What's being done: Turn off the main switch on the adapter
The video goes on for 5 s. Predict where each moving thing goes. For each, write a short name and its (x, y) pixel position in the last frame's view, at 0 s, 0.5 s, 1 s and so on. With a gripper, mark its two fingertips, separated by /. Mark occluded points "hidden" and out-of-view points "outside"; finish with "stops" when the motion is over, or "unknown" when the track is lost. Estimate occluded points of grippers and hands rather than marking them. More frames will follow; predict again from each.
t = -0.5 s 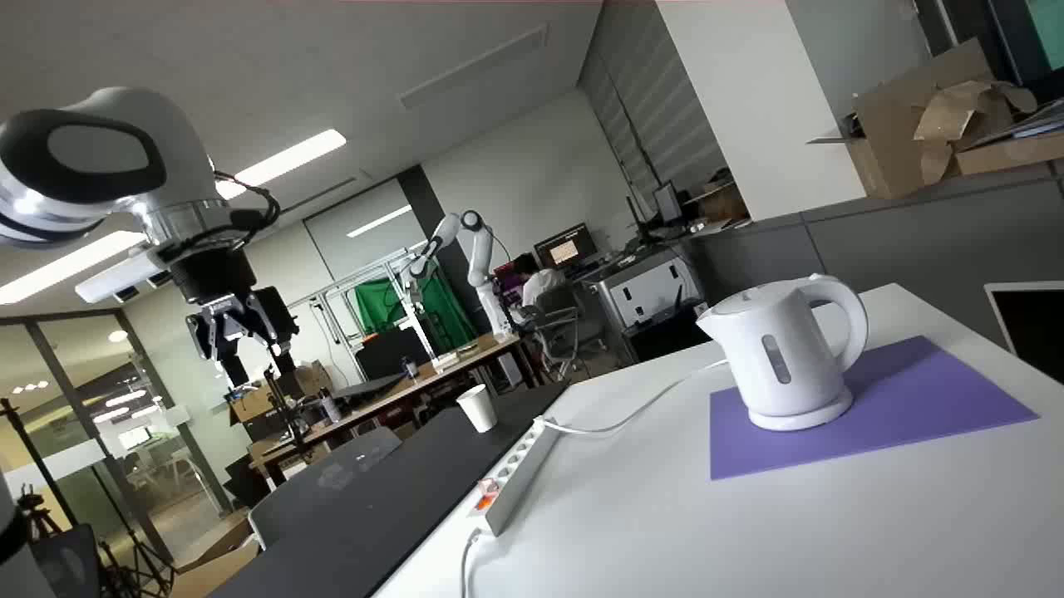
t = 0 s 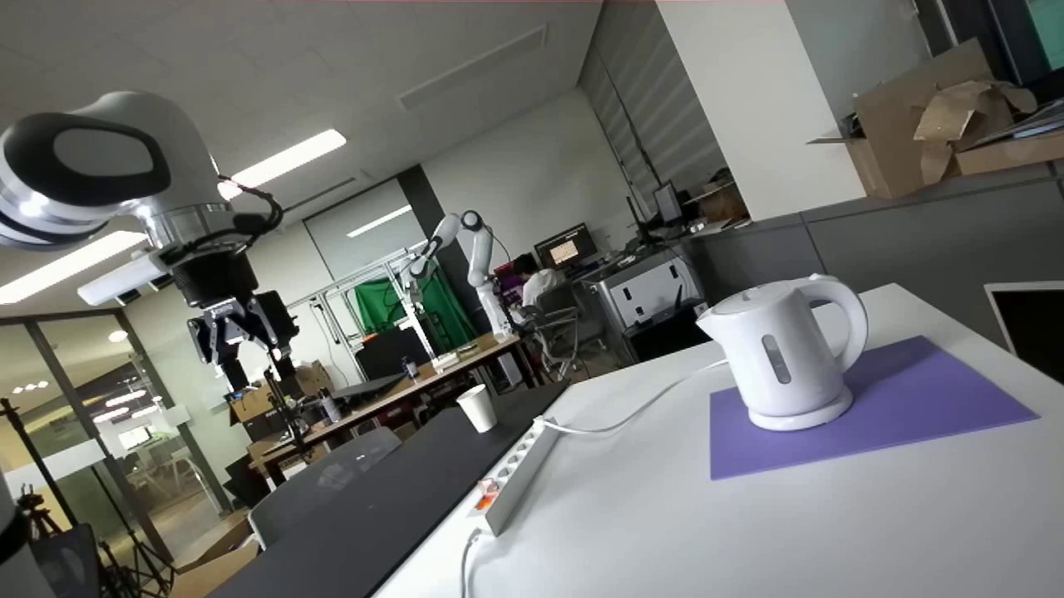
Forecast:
gripper: (288, 375)/(244, 386) (296, 368)/(252, 379) (407, 344)/(374, 356) (450, 403)/(439, 405) (454, 415)/(454, 415) (454, 414)/(453, 414) (464, 438)/(464, 438) (482, 469)/(482, 469) (490, 477)/(490, 477) (488, 475)/(487, 475) (478, 476)/(478, 476)

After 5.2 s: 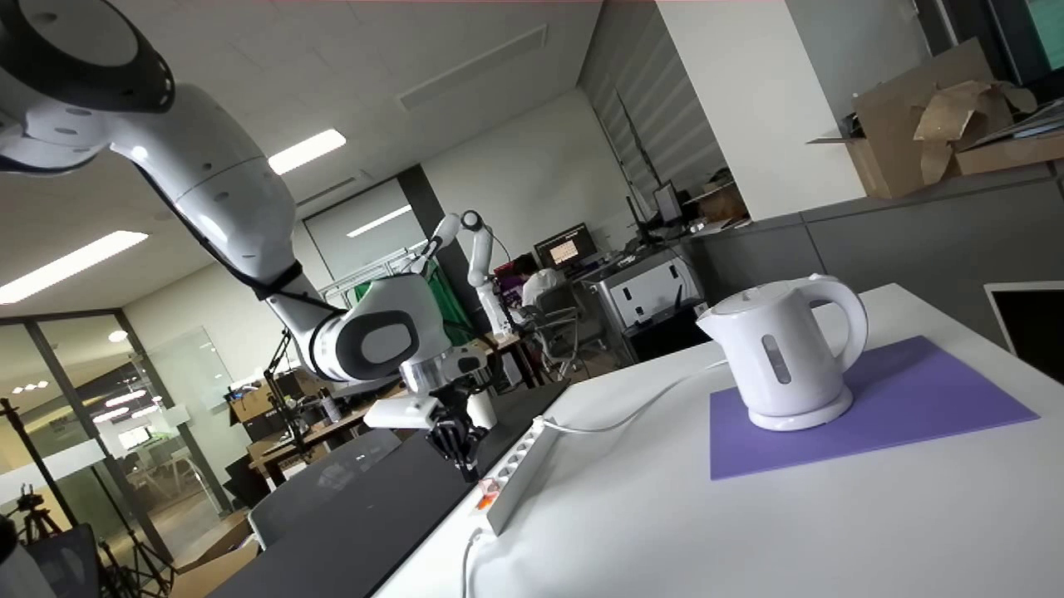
gripper: (474, 478)/(473, 478) (472, 480)/(472, 480) (479, 487)/(479, 487) (481, 493)/(480, 493) (485, 495)/(484, 495) (488, 500)/(487, 500) (488, 499)/(488, 499) (487, 497)/(487, 497) (485, 496)/(485, 497) (476, 484)/(476, 485) (472, 448)/(472, 448)

